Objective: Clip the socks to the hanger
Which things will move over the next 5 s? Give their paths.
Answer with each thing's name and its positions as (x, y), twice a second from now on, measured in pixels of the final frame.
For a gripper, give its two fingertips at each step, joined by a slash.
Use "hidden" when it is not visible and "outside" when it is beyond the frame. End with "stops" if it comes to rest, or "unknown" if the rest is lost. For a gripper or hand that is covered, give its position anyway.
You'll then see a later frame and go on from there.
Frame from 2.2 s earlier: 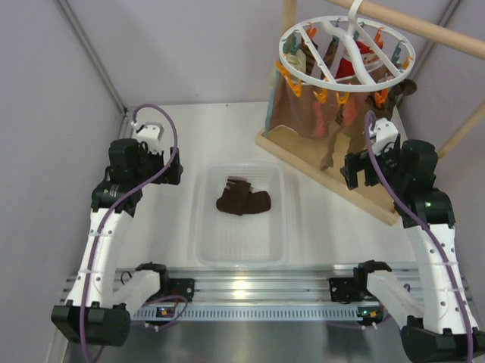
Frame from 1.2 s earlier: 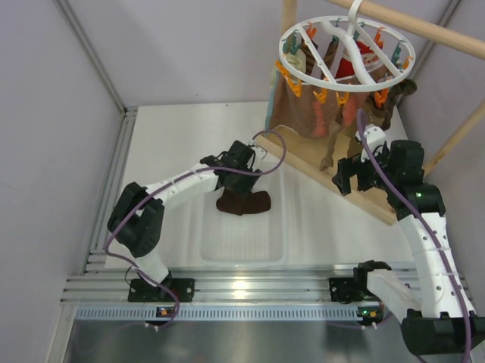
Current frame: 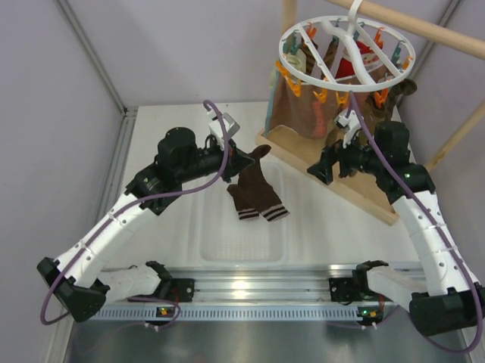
brown sock with striped cuff: (261, 185) (258, 170) (259, 170) (259, 171) (258, 176) (258, 184) (258, 186) (251, 192) (245, 217) (254, 215) (254, 213)
robot's left gripper: (254, 160)/(254, 160) (262, 163)/(262, 163) (265, 151)/(265, 151) (259, 142)/(260, 143) (204, 145)/(220, 150) (222, 172)/(227, 198) (234, 177)/(235, 196) (239, 191)/(239, 191) (241, 190)/(241, 190) (231, 171)/(241, 175) (263, 123)/(276, 137)
robot's right gripper: (308, 169)/(326, 153) (279, 198)/(289, 173) (266, 210)/(270, 193) (265, 196)/(265, 196) (254, 175)/(255, 175) (244, 173)/(244, 173) (243, 177)/(243, 177) (244, 179)/(247, 182) (264, 184)/(279, 178) (283, 195)/(301, 180) (296, 179)/(319, 161)

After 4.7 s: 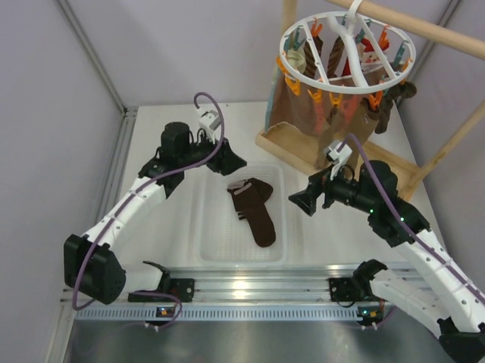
robot's left gripper: (235, 156)/(246, 163) (284, 117)/(295, 132) (314, 99)/(325, 111) (324, 104)/(326, 106) (320, 105)/(322, 107) (323, 109)/(325, 112) (324, 109)/(327, 112) (325, 111)/(327, 114) (292, 143)/(296, 159) (247, 203)/(249, 211) (225, 180)/(237, 179)
robot's right gripper: (290, 195)/(308, 178) (308, 159)/(335, 144) (333, 129)/(360, 119) (330, 115)/(346, 108) (312, 107)/(331, 101) (310, 99)/(331, 95) (310, 96)/(327, 93) (316, 92)/(317, 92) stops

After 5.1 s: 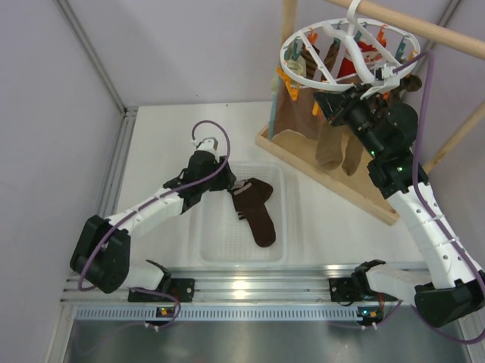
brown sock with striped cuff: (254, 213) (254, 213) (254, 213) (254, 213) (254, 212) (253, 211) (254, 211) (256, 218) (256, 218) (256, 218) (262, 189)
robot's left gripper: (224, 180)/(235, 179) (227, 184)/(237, 181) (227, 182)/(236, 188) (231, 186)/(235, 195) (233, 185)/(235, 191) (236, 184)/(236, 184) (239, 180)/(239, 180) (239, 205)/(239, 205) (238, 199)/(240, 203) (238, 206)/(238, 206) (258, 152)/(258, 152)

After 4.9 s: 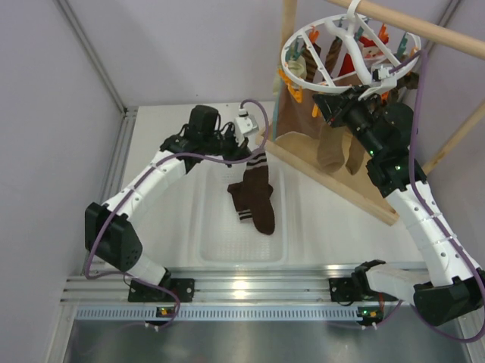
brown sock with striped cuff: (259, 192) (278, 166) (290, 157) (301, 154) (301, 151) (303, 151) (305, 150) (305, 133) (317, 143) (328, 139) (324, 145)
robot's left gripper: (252, 157)/(252, 157) (288, 133)/(288, 133) (298, 132)/(298, 132) (302, 124)/(302, 124) (303, 122)/(303, 122) (304, 118)/(304, 118) (304, 115)/(305, 117) (277, 110)/(289, 131) (265, 91)/(278, 108) (302, 97)/(312, 118) (320, 97)/(329, 110)
robot's right gripper: (317, 94)/(319, 94) (313, 94)/(315, 94) (312, 94)/(314, 94) (312, 94)/(314, 94) (312, 94)/(314, 94) (312, 95)/(314, 94) (303, 103)/(317, 99) (319, 103)/(334, 102) (343, 98)/(359, 97) (352, 97)/(369, 97) (353, 96)/(370, 96)

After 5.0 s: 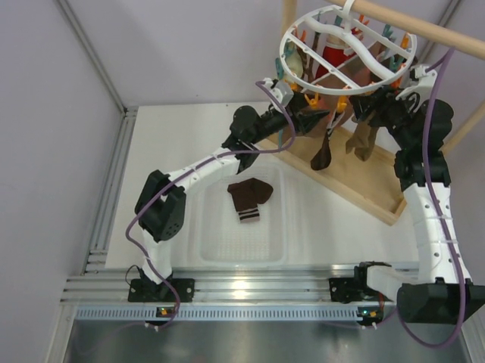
brown sock with striped cuff: (324, 145) (334, 141) (327, 141) (337, 143) (320, 137) (336, 147) (322, 143) (335, 138) (343, 142) (343, 143) (335, 146)
robot's left gripper: (320, 97)/(329, 110) (327, 105)/(329, 108) (323, 105)/(325, 108) (325, 113)/(328, 117) (324, 111)/(326, 115) (326, 114)/(328, 118) (326, 114)/(328, 118) (327, 116)/(329, 119) (328, 117)/(330, 120) (329, 118)/(331, 121) (320, 126)/(327, 141)
robot's right gripper: (353, 96)/(370, 96) (354, 97)/(373, 98) (348, 105)/(375, 95) (330, 107)/(347, 99) (322, 101)/(339, 95) (338, 107)/(354, 103) (335, 102)/(350, 99) (341, 104)/(357, 99) (322, 109)/(335, 107) (318, 103)/(332, 100) (327, 97)/(328, 97)

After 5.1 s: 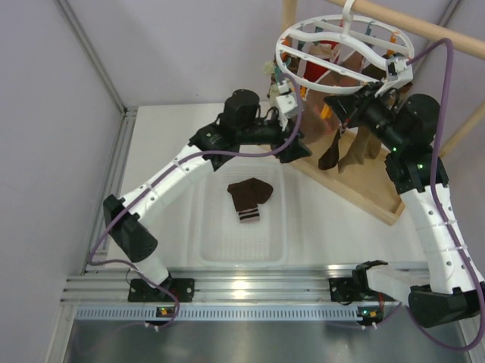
brown sock with striped cuff: (248, 197) (248, 197) (248, 197) (248, 197) (249, 195) (261, 184) (281, 148) (304, 143) stops
robot's left gripper: (303, 136)/(310, 152) (255, 201)/(248, 219) (256, 220)/(241, 227) (254, 217)/(242, 221) (251, 218)/(250, 218) (273, 166)/(272, 167) (293, 117)/(293, 118) (312, 113)/(313, 114) stops
robot's right gripper: (327, 97)/(328, 97) (327, 97)/(328, 97) (324, 100)/(325, 100) (324, 101)/(325, 100) (325, 102)/(326, 101) (325, 100)/(326, 100) (322, 96)/(323, 96) (322, 93)/(323, 93) stops

